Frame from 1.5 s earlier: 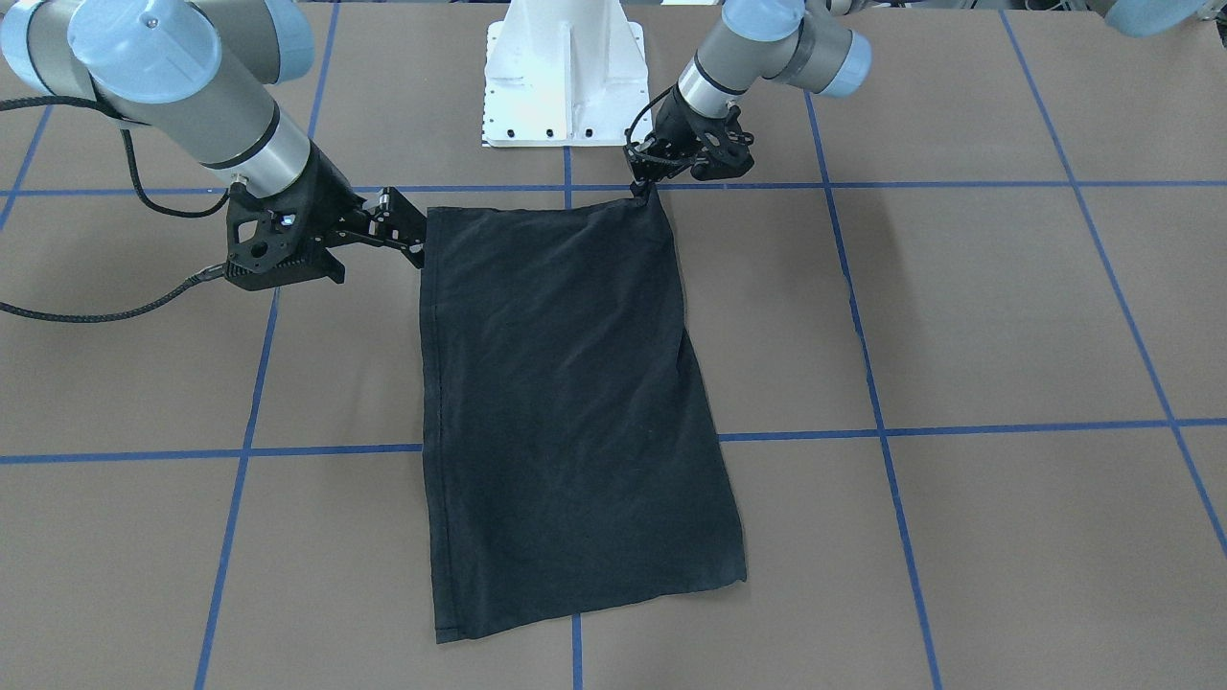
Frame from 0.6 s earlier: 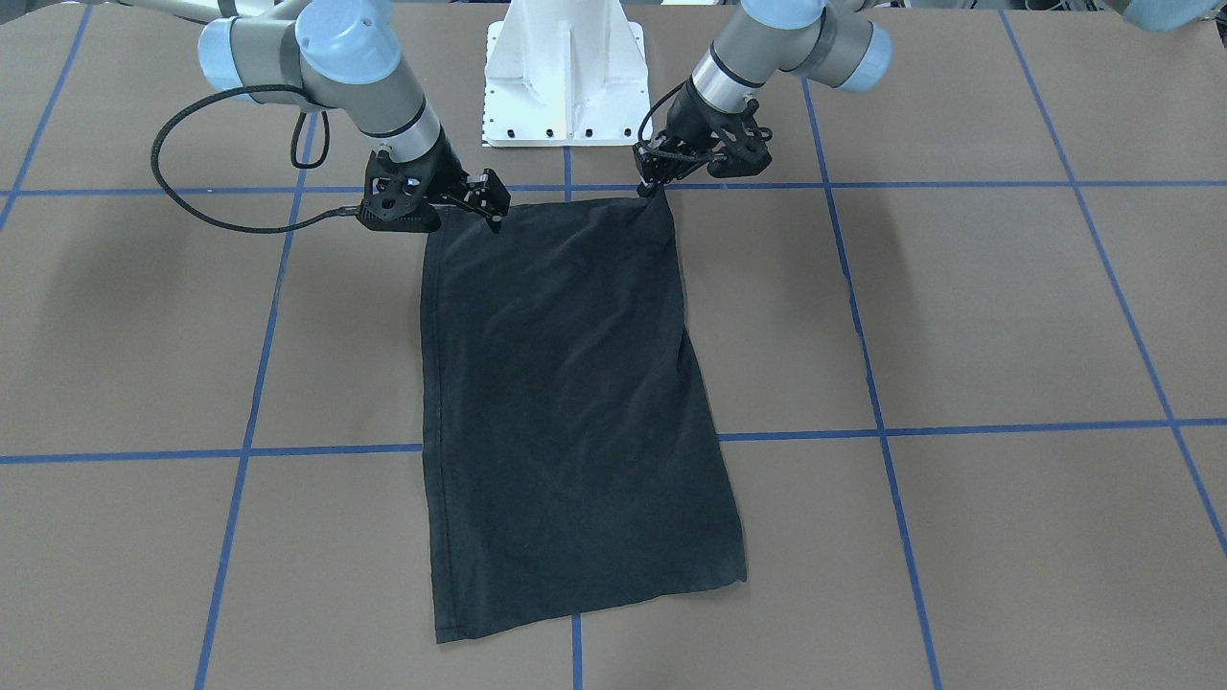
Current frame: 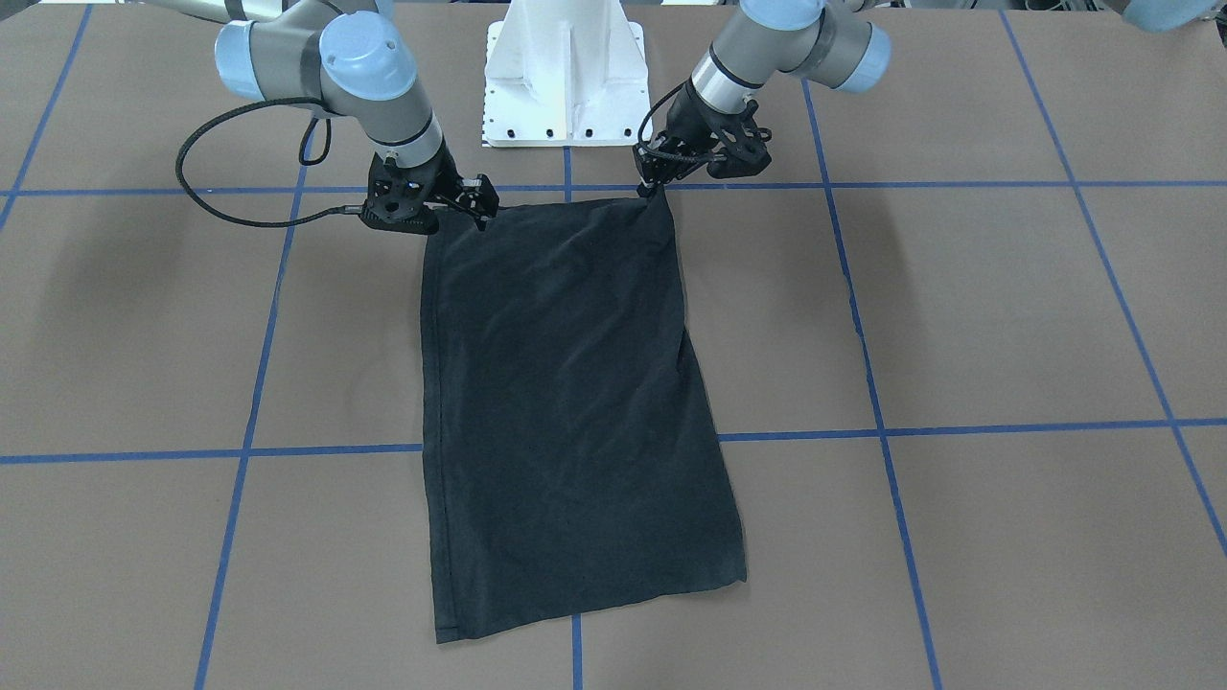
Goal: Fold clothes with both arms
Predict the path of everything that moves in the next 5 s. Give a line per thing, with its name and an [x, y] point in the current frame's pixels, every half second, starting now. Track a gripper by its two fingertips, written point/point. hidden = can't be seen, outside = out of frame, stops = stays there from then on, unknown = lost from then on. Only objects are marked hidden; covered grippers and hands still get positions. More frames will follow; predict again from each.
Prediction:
dark folded shirt: [567, 418] [567, 418] [567, 418] [567, 418] [567, 418] [567, 417] [567, 417] [567, 416] [563, 405] [558, 392] [554, 385]
robot's left gripper: [643, 198]/[641, 198] [643, 198]/[641, 199] [642, 198]/[641, 198] [642, 197]/[640, 197] [642, 196]/[640, 197] [640, 196]/[639, 196] [640, 196]/[639, 196] [640, 194]/[638, 194] [642, 184]/[640, 184] [644, 176]/[642, 176] [635, 170]/[634, 170]
robot's right gripper: [482, 224]/[422, 218] [479, 228]/[420, 222] [480, 226]/[422, 220] [478, 226]/[428, 221] [474, 227]/[433, 222] [472, 226]/[435, 223] [462, 226]/[449, 225] [464, 217]/[464, 217] [455, 197]/[455, 197] [439, 180]/[439, 180] [439, 169]/[438, 169]

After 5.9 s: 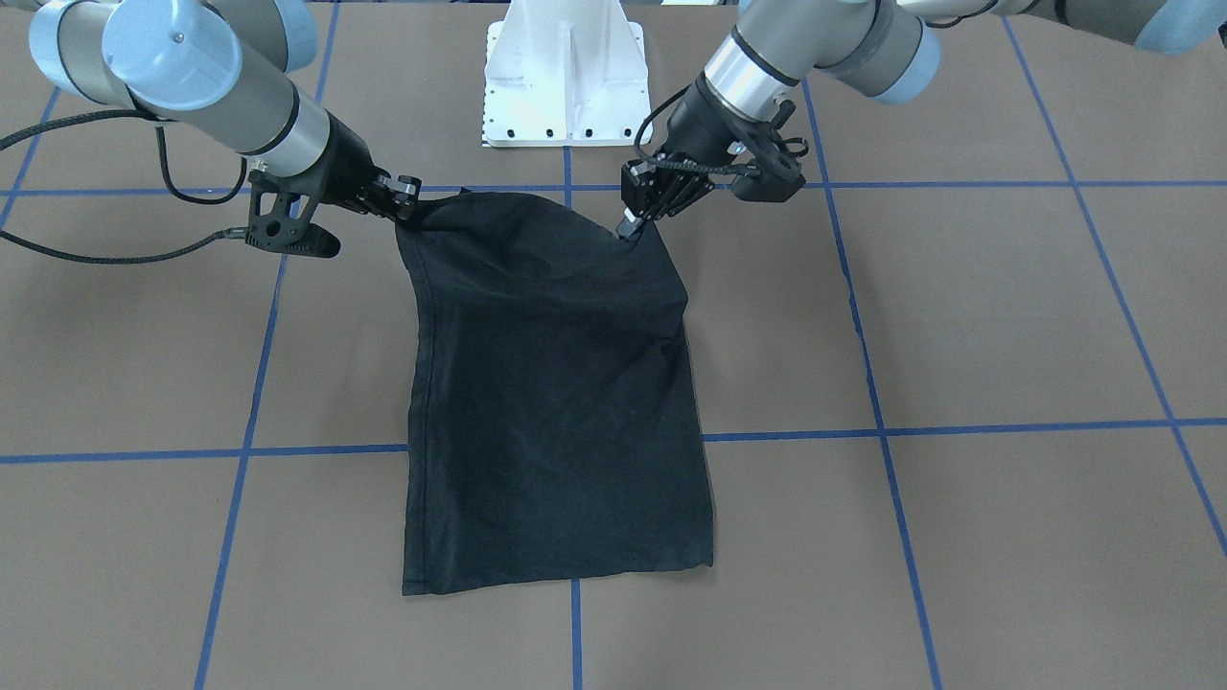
dark folded shirt: [552, 393] [554, 425] [557, 456] [559, 473] [560, 477] stops
robot's left gripper: [625, 237]/[624, 237] [638, 381]/[636, 382] [675, 485]/[673, 485] [709, 524]/[707, 525] [687, 528]/[685, 529] [679, 534]/[670, 540] [740, 541]/[692, 573] [812, 512]/[765, 535] [1020, 437]/[964, 437] [1211, 389]/[1132, 379] outside/[1194, 360]
robot's right gripper: [412, 220]/[412, 219] [414, 327]/[413, 327] [406, 461]/[406, 461] [394, 530]/[394, 530] [408, 534]/[407, 534] [425, 529]/[418, 527] [425, 554]/[366, 536] [460, 543]/[383, 536] [340, 585]/[252, 586] [71, 537]/outside outside

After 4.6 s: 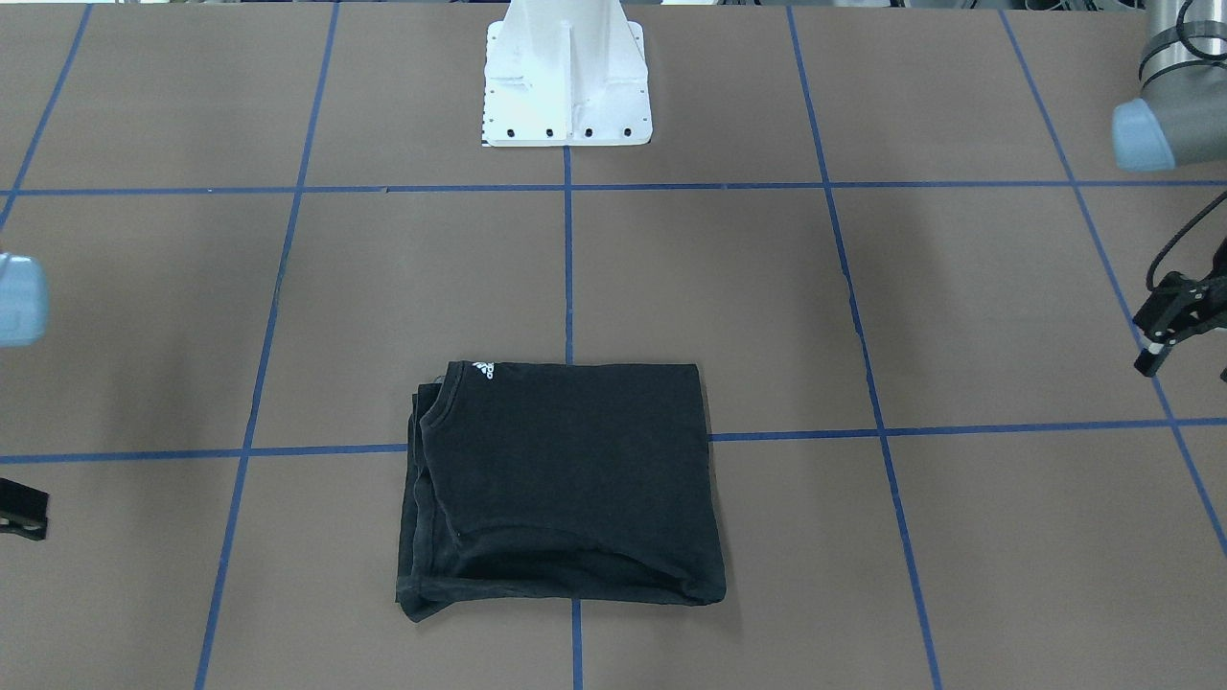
robot's left gripper: [1225, 385]/[1145, 374] outside/[1196, 359] outside/[1207, 355] outside outside outside outside outside outside stops
robot's right gripper: [44, 530]/outside outside outside outside outside outside outside outside outside stops

